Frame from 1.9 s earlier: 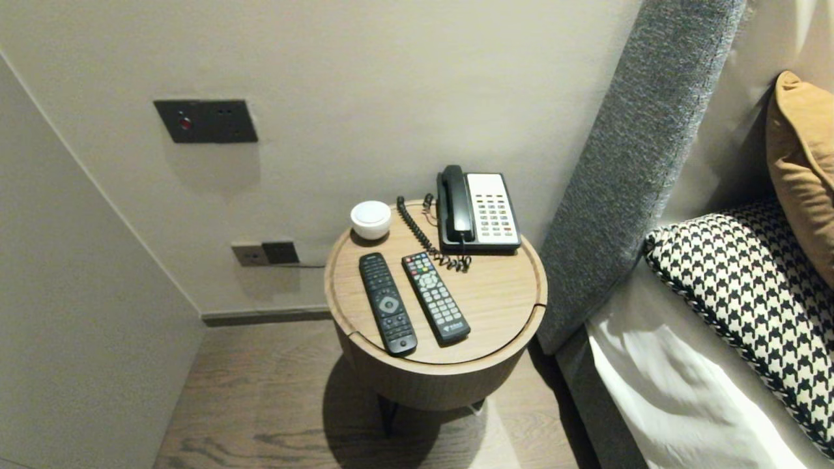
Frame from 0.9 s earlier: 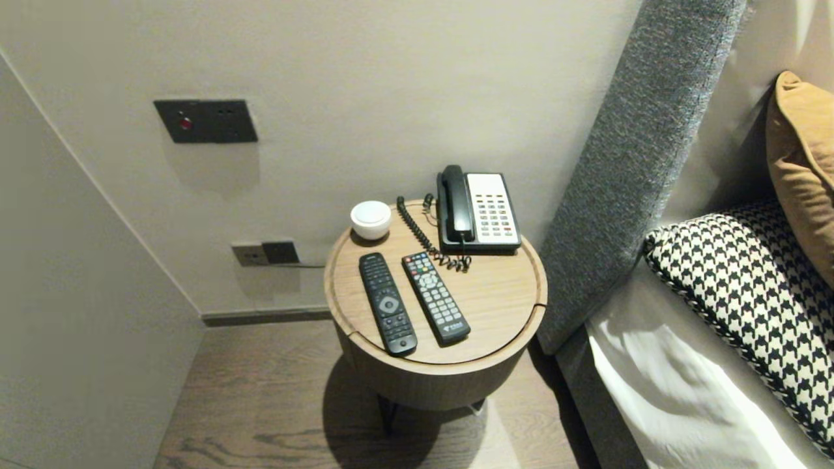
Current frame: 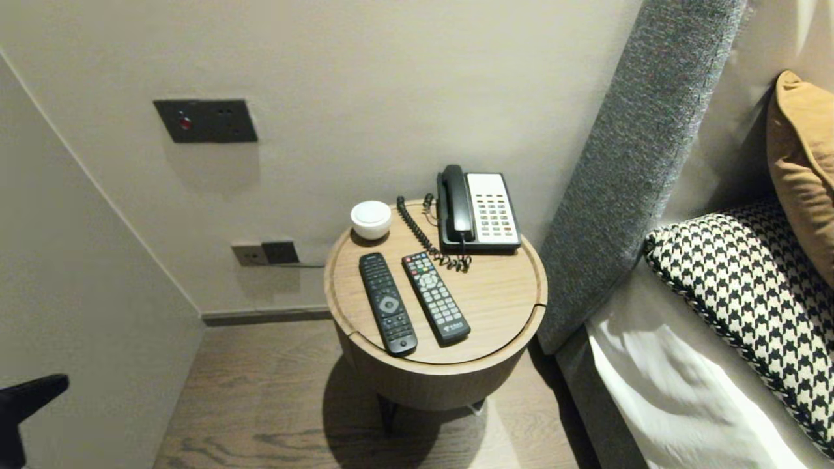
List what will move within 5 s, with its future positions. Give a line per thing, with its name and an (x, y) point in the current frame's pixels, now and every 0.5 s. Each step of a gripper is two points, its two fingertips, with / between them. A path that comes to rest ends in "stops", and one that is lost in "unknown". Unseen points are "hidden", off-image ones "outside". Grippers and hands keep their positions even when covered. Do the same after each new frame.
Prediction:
wooden drawer with curved front: (438, 328) (438, 328) (438, 328) (438, 328) (439, 333) (443, 350) (449, 370) (457, 394) (465, 418) (468, 425) (468, 426)
robot's left gripper: (60, 384)/(62, 384) (240, 355)/(242, 355) (351, 338)/(353, 338) (369, 338)/(370, 338) (372, 343)/(373, 343) (367, 360)/(368, 360) (375, 387)/(376, 387) (374, 420)/(376, 420) (373, 449)/(375, 449) (375, 464)/(377, 464) (383, 444)/(385, 444)

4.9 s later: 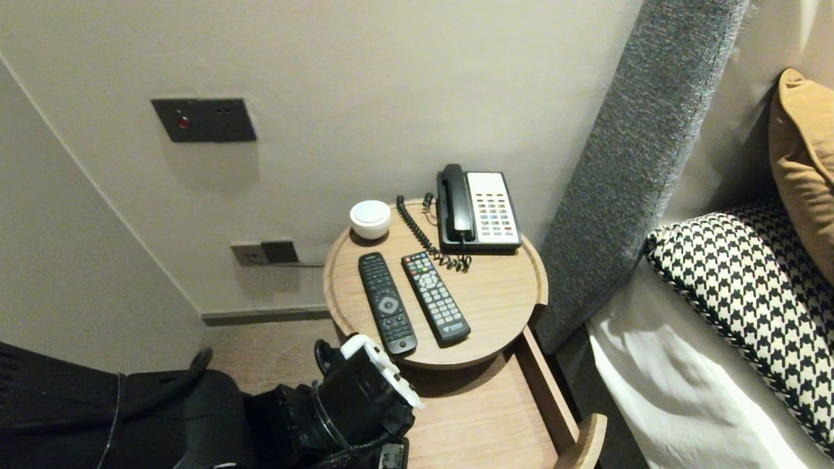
robot's left gripper: (381, 454)/(382, 455) (380, 374)/(382, 374) (355, 291)/(356, 291) (353, 288)/(377, 280) (340, 300)/(386, 283) (349, 294)/(402, 274) (355, 298)/(410, 278) (355, 301)/(410, 282) (349, 302)/(406, 287) (359, 300)/(401, 289) (369, 299)/(396, 293)

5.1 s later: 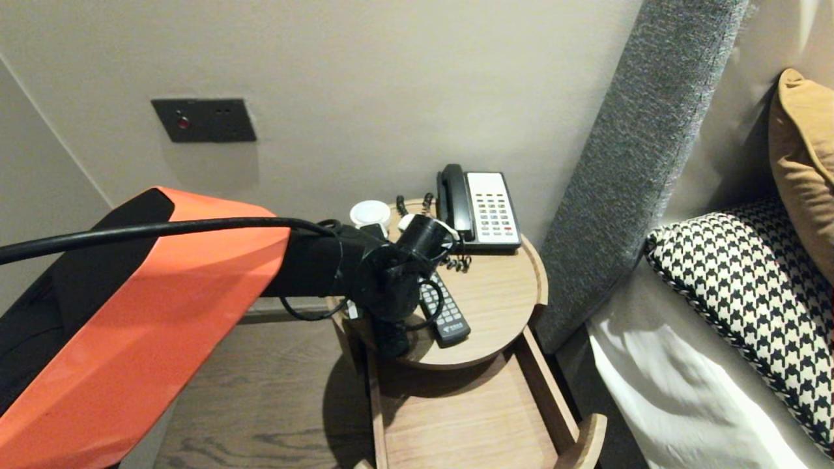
black remote with round pad: (386, 306) (380, 295) (359, 349) (338, 408) (365, 454) (391, 462) (415, 450) (433, 439) (443, 433) (453, 428) (450, 428)
robot's left gripper: (370, 299)/(396, 293) (364, 285)/(394, 278) (346, 308)/(382, 300) (331, 376)/(373, 370) (354, 427)/(398, 427) (378, 444)/(419, 446) (399, 439)/(437, 441) (420, 427)/(456, 427) (421, 413)/(455, 414) (437, 406)/(469, 406) (435, 396)/(465, 397)

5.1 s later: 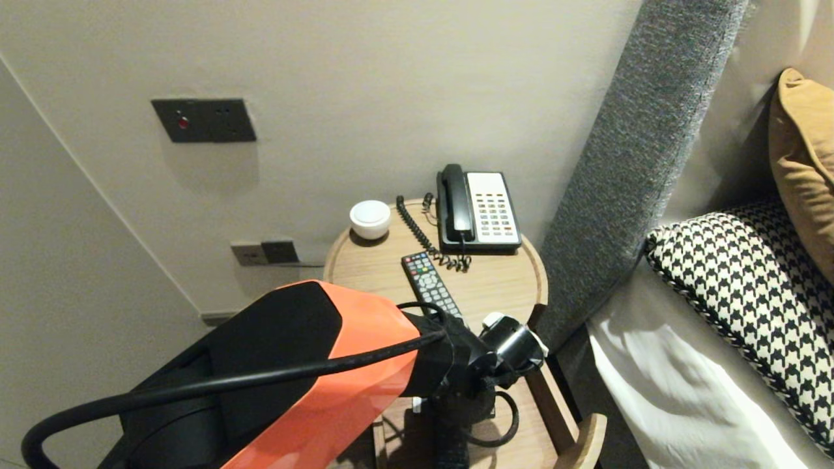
robot's left gripper: (433, 396)/(462, 397) (424, 389)/(452, 389) (426, 385)/(454, 385) (425, 384)/(453, 384) (417, 382)/(466, 382) (391, 400)/(453, 406) (394, 410)/(428, 415) (403, 375)/(405, 375) (403, 297)/(406, 297) (396, 280)/(435, 273) (389, 282)/(439, 269)

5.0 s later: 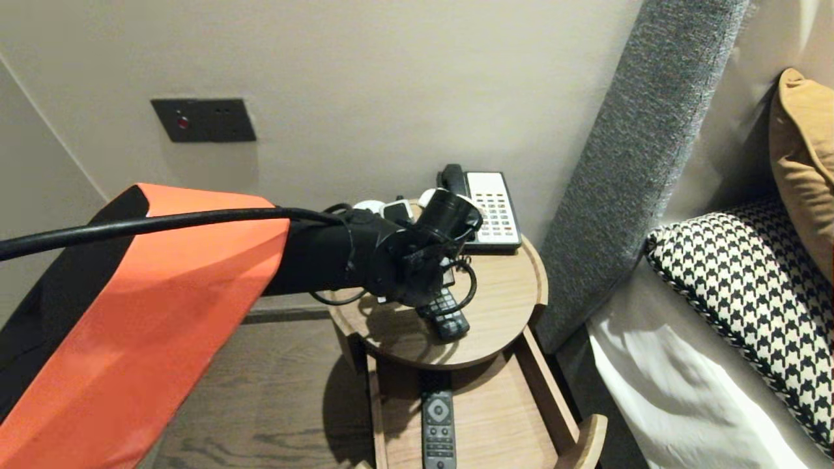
robot's left gripper: (389, 282)/(439, 269) (395, 282)/(449, 268) (392, 292)/(447, 281) (384, 301)/(440, 291) (378, 295)/(436, 283) (379, 285)/(437, 272) (380, 290)/(438, 277) (383, 297)/(440, 285) (386, 300)/(443, 287) (397, 298)/(436, 290) (402, 297)/(429, 292)

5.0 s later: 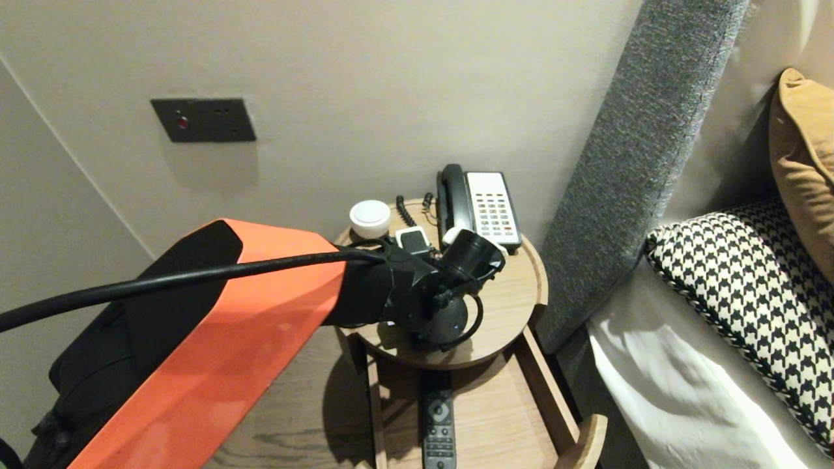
black remote with white buttons: (424, 301) (415, 295) (379, 304) (395, 377) (431, 421) (454, 440) (466, 448) (473, 439) (478, 421) (483, 411) (486, 403)
robot's left gripper: (402, 297)/(429, 292) (395, 290)/(424, 284) (362, 305)/(400, 302) (373, 365)/(416, 370) (415, 397)/(460, 407) (433, 411)/(477, 422) (449, 426)/(493, 439) (452, 422)/(495, 436) (463, 414)/(502, 427) (466, 402)/(503, 412) (470, 385)/(505, 393)

